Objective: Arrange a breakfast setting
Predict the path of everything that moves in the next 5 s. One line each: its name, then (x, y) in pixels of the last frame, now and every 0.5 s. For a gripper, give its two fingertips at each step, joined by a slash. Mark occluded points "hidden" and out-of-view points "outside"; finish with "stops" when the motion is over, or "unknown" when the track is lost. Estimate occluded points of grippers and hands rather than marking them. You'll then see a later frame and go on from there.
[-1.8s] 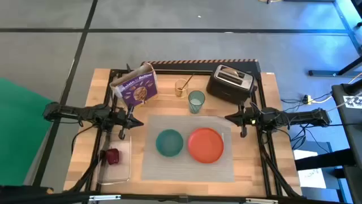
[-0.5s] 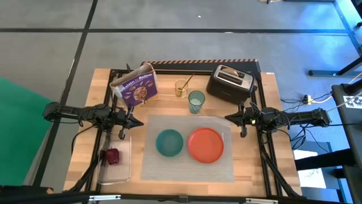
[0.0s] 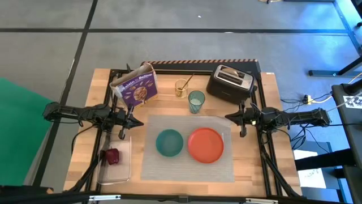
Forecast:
robot's left gripper: (144, 125)/(144, 125) (144, 125)/(144, 125) (143, 121)/(143, 121) (137, 111)/(137, 111) (123, 85)/(123, 85) (120, 78)/(120, 79) (114, 69)/(120, 78) (114, 82)/(123, 92) (121, 80)/(128, 91) (113, 79)/(122, 89) (113, 87)/(122, 95)
robot's right gripper: (225, 116)/(225, 116) (226, 113)/(226, 113) (235, 97)/(235, 97) (238, 93)/(238, 93) (245, 81)/(245, 79) (234, 85)/(236, 82) (227, 88)/(229, 85) stops

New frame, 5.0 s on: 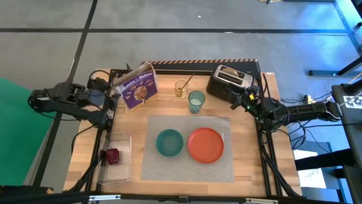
purple cereal box: (135, 87) (136, 87) (138, 87) (147, 91) (158, 92) (160, 92) (160, 92) (160, 92) (159, 92) (154, 91) (150, 90)
robot's left gripper: (113, 87)/(122, 95) (121, 91)/(129, 98) (129, 93)/(129, 93) (132, 94)/(132, 94) (148, 92)/(148, 92) (150, 94)/(150, 95) (147, 92)/(147, 92) (149, 95)/(149, 95) (146, 88)/(146, 92) (131, 79)/(132, 93) (136, 86)/(135, 98)
robot's right gripper: (225, 87)/(229, 84) (224, 88)/(227, 85) (218, 88)/(221, 84) (189, 90)/(193, 81) (166, 94)/(167, 83) (163, 97)/(164, 87) (159, 96)/(162, 84) (160, 98)/(163, 89) (162, 90)/(162, 90) (161, 82)/(161, 82) (161, 81)/(161, 81)

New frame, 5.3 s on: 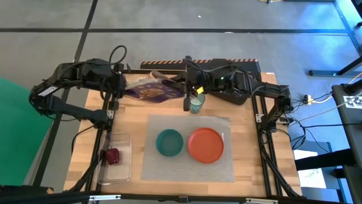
purple cereal box: (151, 88) (149, 103) (150, 113) (151, 115) (153, 118) (154, 118) (155, 117) (156, 115) (158, 117) stops
robot's left gripper: (135, 89)/(135, 93) (124, 99)/(122, 102) (131, 95)/(129, 99) (139, 95)/(136, 97) (146, 97)/(143, 98) (151, 99)/(148, 99) (153, 103)/(149, 102) stops
robot's right gripper: (163, 82)/(163, 82) (188, 66)/(193, 57) (216, 71)/(223, 63) (216, 72)/(224, 64) (216, 72)/(224, 65) (217, 74)/(224, 67) stops

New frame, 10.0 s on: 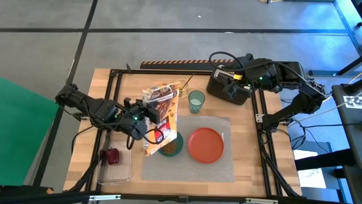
purple cereal box: (161, 117) (161, 118) (161, 119) (162, 118) (162, 118) (162, 118) (163, 118) (164, 101) (159, 78) (150, 71) (147, 74)
robot's left gripper: (158, 102)/(155, 101) (158, 101)/(154, 100) (158, 101)/(155, 101) (158, 101)/(155, 100) (158, 100)/(155, 99) (157, 100)/(153, 100) (152, 98)/(149, 100) (141, 96)/(139, 99) (140, 90)/(141, 93) (138, 87)/(141, 89) (136, 90)/(139, 92)

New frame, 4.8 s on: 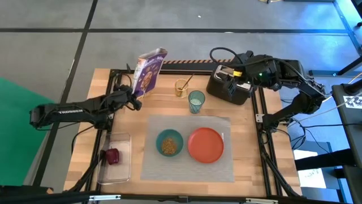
robot's left gripper: (137, 89)/(139, 91) (137, 91)/(140, 93) (133, 88)/(141, 93) (130, 78)/(139, 84) (126, 69)/(135, 76) (139, 68)/(142, 79) (164, 76)/(167, 87) (165, 57)/(170, 67) (168, 61)/(172, 71) (166, 60)/(171, 70) (165, 62)/(170, 71)
robot's right gripper: (217, 73)/(224, 65) (216, 74)/(223, 66) (215, 77)/(222, 70) (213, 81)/(220, 74) (209, 92)/(216, 85) (214, 92)/(220, 86) (224, 76)/(229, 71) (222, 63)/(226, 59) (227, 70)/(231, 67) (230, 71)/(233, 68) (231, 69)/(231, 69)

